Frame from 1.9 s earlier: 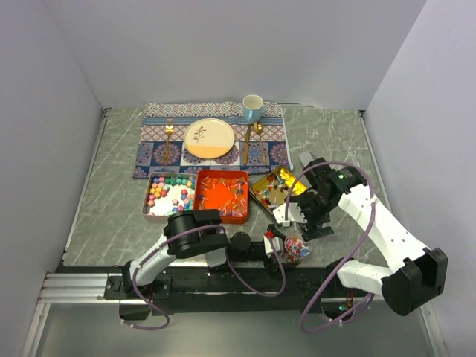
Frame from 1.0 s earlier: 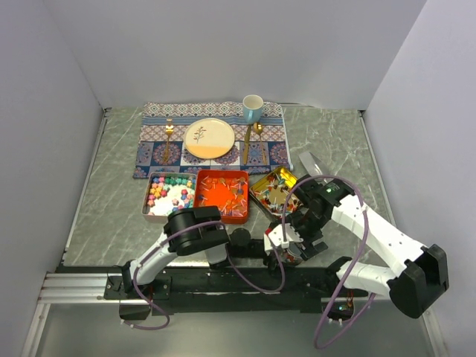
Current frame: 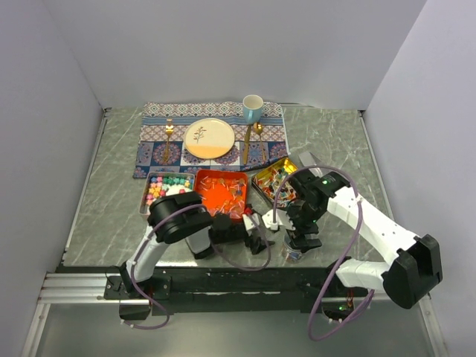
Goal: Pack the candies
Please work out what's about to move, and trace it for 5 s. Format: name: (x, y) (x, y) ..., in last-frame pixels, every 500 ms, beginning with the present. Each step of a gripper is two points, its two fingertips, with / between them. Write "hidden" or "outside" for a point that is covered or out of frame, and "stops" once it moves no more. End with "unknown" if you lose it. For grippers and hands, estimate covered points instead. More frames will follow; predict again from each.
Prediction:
clear lidded candy jar: (294, 248) (297, 248) (300, 248) (303, 247) (306, 245) (309, 244) (307, 241) (301, 237) stops
robot's left gripper: (267, 221)/(274, 243) (279, 234)/(282, 259) (290, 237)/(294, 261) (299, 235)/(303, 259) (285, 230)/(289, 254) (299, 232)/(300, 256) (310, 234)/(308, 258) (293, 229)/(293, 251) stops
robot's right gripper: (301, 251)/(290, 228) (298, 243)/(291, 218) (302, 243)/(298, 217) (311, 246)/(308, 220) (310, 245)/(304, 220) (304, 238)/(303, 213) (314, 246)/(315, 221) (316, 239)/(316, 215) (305, 239)/(300, 214) (303, 241)/(295, 216) (304, 241)/(294, 218)

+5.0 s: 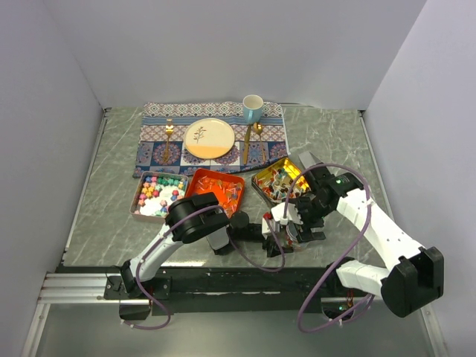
robot's right gripper: (304, 241)/(294, 218) (306, 243)/(296, 219) (308, 244)/(299, 220) (305, 243)/(298, 219) (305, 242)/(298, 217) (303, 241)/(297, 218) (305, 245)/(299, 220) (313, 247)/(308, 222) (333, 249)/(332, 224) (315, 226)/(305, 201) (305, 236)/(290, 214)

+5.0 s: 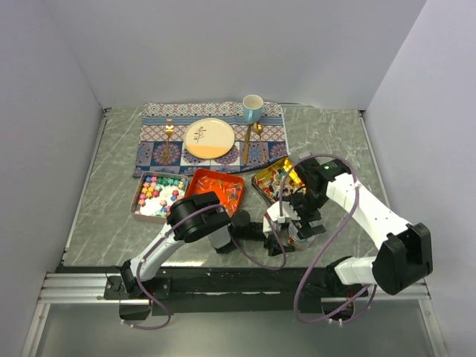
clear lidded candy jar: (300, 234) (299, 234) (304, 236) (317, 239) (310, 240) (304, 240) (299, 239) (294, 240) (294, 240) (296, 238) (297, 237)
robot's left gripper: (292, 228)/(293, 250) (293, 228)/(293, 249) (293, 231)/(293, 237) (290, 219)/(292, 242) (301, 232)/(300, 256) (306, 232)/(305, 256) (299, 235)/(298, 254) (293, 233)/(291, 253) stops
robot's right gripper: (305, 238)/(290, 215) (308, 244)/(294, 221) (318, 247)/(309, 223) (323, 249)/(314, 225) (314, 247)/(304, 225) (309, 251)/(298, 227) (306, 251)/(296, 226) (307, 249)/(297, 224) (317, 249)/(309, 224) (313, 232)/(306, 207) (303, 233)/(292, 210)

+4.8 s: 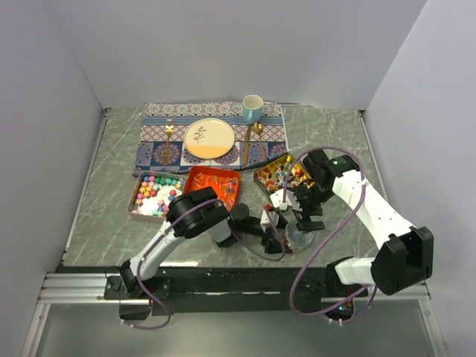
robot's right gripper: (303, 233)/(292, 209) (306, 240)/(295, 216) (316, 245)/(305, 220) (331, 243)/(324, 217) (322, 236)/(307, 211) (313, 242)/(295, 220) (311, 243)/(292, 222) (306, 244)/(295, 220) (299, 244)/(292, 220) (311, 246)/(303, 220) (312, 244)/(305, 220)

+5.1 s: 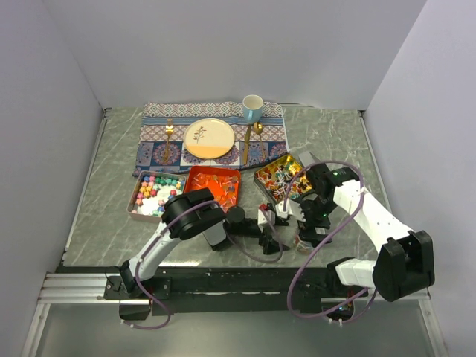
clear lidded candy jar: (306, 240) (309, 246) (305, 248) (303, 246) (303, 245) (303, 242) (304, 232) (305, 228) stops
robot's left gripper: (288, 227)/(288, 249) (299, 237)/(302, 261) (310, 242)/(312, 264) (297, 244)/(300, 263) (300, 239)/(304, 258) (303, 237)/(307, 257) (298, 227)/(304, 245) stops
robot's right gripper: (313, 246)/(306, 222) (314, 254)/(308, 229) (314, 257)/(311, 232) (313, 256)/(308, 230) (319, 255)/(313, 228) (320, 253)/(315, 228) (325, 243)/(324, 217) (303, 225)/(296, 199) (303, 232)/(295, 210) (320, 239)/(313, 215) (338, 225)/(335, 198)

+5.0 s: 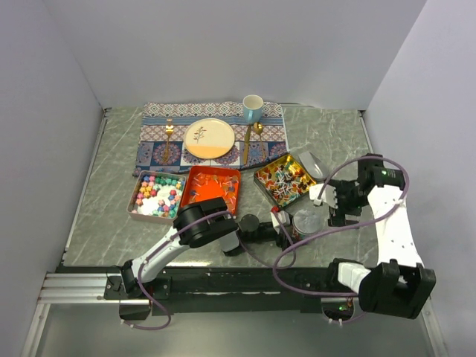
robot's right gripper: (338, 225)/(335, 198) (315, 225)/(302, 201) (311, 232)/(295, 209) (310, 239)/(295, 217) (318, 237)/(307, 214) (338, 246)/(333, 222) (314, 216)/(310, 189) (300, 219)/(296, 197) (293, 208)/(293, 207) (297, 211)/(297, 209) (326, 224)/(330, 208)

